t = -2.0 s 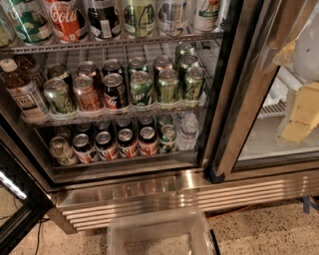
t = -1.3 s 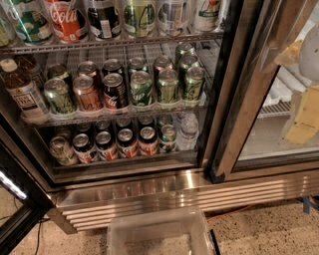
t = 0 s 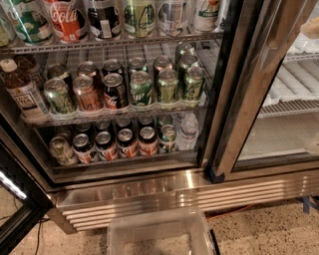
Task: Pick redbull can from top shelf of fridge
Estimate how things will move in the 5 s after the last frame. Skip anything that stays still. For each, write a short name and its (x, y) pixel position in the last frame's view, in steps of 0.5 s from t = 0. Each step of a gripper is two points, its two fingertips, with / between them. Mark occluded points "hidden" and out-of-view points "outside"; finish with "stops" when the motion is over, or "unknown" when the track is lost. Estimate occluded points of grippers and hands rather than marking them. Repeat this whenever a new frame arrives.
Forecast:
yellow two-finger gripper: (305, 148)/(301, 29) (262, 142)/(254, 7) (189, 132)/(197, 0) (183, 124)/(193, 0) (173, 103)/(177, 0) (174, 91)/(175, 0) (168, 91)/(169, 0) (147, 88)/(151, 0) (132, 71)/(140, 0) (129, 56)/(138, 0) (126, 48)/(136, 0)

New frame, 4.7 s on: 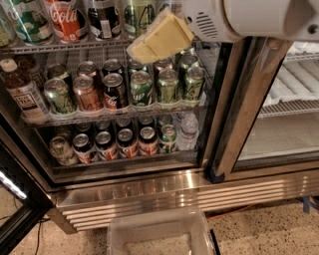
yellow two-finger gripper: (128, 51)/(137, 0) (125, 47)/(135, 0) (121, 42)/(133, 0) (118, 35)/(131, 0) (115, 23)/(129, 0) (113, 13)/(127, 0) (113, 12)/(128, 0) (117, 10)/(130, 0) (124, 4)/(136, 0) (124, 9)/(137, 0) (117, 20)/(133, 0)

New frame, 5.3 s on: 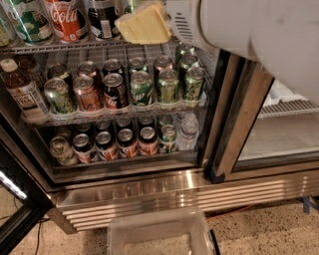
yellow two-finger gripper: (116, 23)/(132, 0) (126, 30)/(150, 6) (136, 37)/(167, 12) (140, 25)/(171, 6) (144, 14)/(174, 0) (150, 6)/(179, 0) (150, 0)/(178, 0) (149, 0)/(176, 0) (150, 0)/(174, 0) (153, 0)/(174, 0) (155, 0)/(174, 0)

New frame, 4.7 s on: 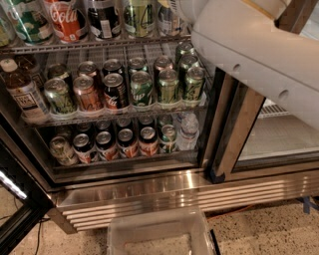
silver Red Bull can: (171, 14) (171, 14) (171, 14) (172, 12) (173, 9) hidden hidden hidden (163, 1) (138, 32) (138, 46)
silver and blue Red Bull can: hidden hidden hidden hidden hidden hidden (166, 9) (169, 15) (171, 15) hidden hidden
yellow two-finger gripper: (155, 0)/(174, 0) (155, 0)/(174, 0) (156, 0)/(173, 0) (156, 0)/(175, 0) (157, 0)/(175, 0) (156, 0)/(175, 0) (155, 0)/(174, 0) (148, 0)/(168, 0) (137, 0)/(155, 0) (111, 19)/(129, 3) (110, 31)/(129, 7)

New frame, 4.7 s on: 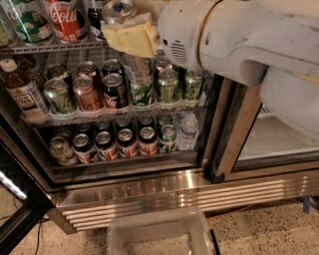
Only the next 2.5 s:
silver Red Bull can: (130, 43) (142, 48) (154, 53) (163, 63) (166, 84) (168, 99)
yellow two-finger gripper: (102, 26)/(121, 4) (115, 34)/(134, 8) (127, 42)/(146, 12) (137, 57)/(156, 22) (143, 86)/(161, 41) (147, 105)/(164, 55)

